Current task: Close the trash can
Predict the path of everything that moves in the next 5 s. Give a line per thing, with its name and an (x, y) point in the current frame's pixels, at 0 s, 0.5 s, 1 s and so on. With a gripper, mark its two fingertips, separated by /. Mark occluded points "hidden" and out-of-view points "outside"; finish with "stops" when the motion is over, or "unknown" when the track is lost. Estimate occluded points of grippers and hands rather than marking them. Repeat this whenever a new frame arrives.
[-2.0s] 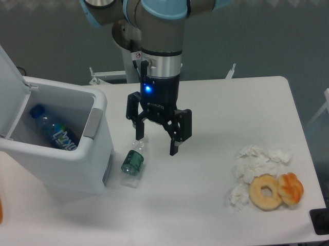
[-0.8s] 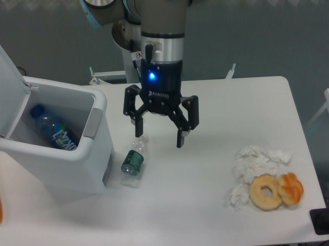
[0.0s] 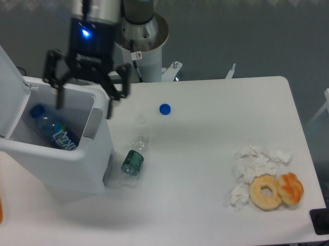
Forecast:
white trash can lid: (4, 92) (4, 92) (4, 92) (4, 92) (4, 92) (4, 92) (7, 91) (15, 94) (26, 101) (34, 107) (43, 113)
gripper: (100, 118)/(56, 108) (41, 74)/outside outside outside outside outside outside outside (17, 102)/outside (37, 112)/(7, 86) (65, 120)/(33, 96)

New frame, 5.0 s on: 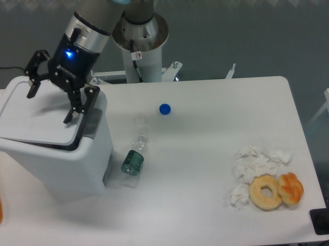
gripper: (65, 120)/(33, 96) (75, 121)/(41, 99) (75, 121)/(41, 99) (76, 122)/(43, 101) (76, 122)/(43, 101) (76, 122)/(43, 101) (77, 123)/(44, 101) (76, 122)/(43, 101) (76, 122)/(42, 101) (77, 123)/(44, 102) (77, 124)/(45, 102)

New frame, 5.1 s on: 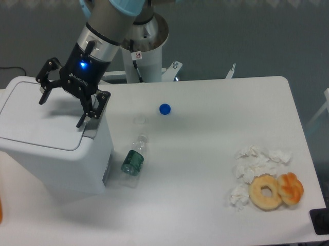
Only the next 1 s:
gripper: (77, 124)/(45, 102) (78, 122)/(44, 101) (136, 122)/(98, 106)

